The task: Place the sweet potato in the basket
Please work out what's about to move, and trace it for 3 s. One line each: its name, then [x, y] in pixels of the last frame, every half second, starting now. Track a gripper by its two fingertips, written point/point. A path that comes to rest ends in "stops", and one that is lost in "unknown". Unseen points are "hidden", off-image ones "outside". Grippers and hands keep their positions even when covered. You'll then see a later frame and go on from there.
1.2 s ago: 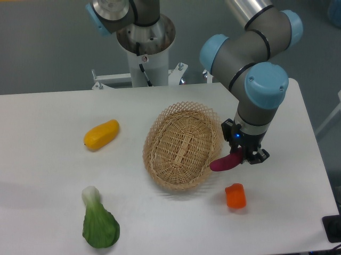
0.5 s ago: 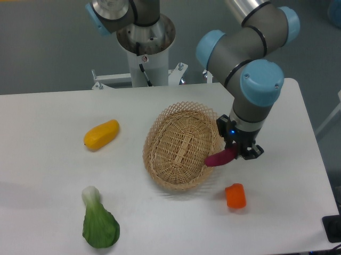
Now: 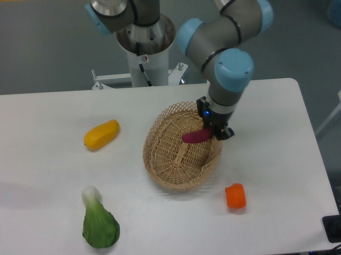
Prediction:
purple sweet potato: [198, 136] [192, 131] [187, 125] [183, 121] stops
gripper: [210, 132]/[207, 129] [197, 127]/[192, 120] [204, 134]/[190, 112] [226, 146]/[208, 123] [248, 163]/[228, 140] [271, 173]/[248, 149] [280, 173]/[253, 151]

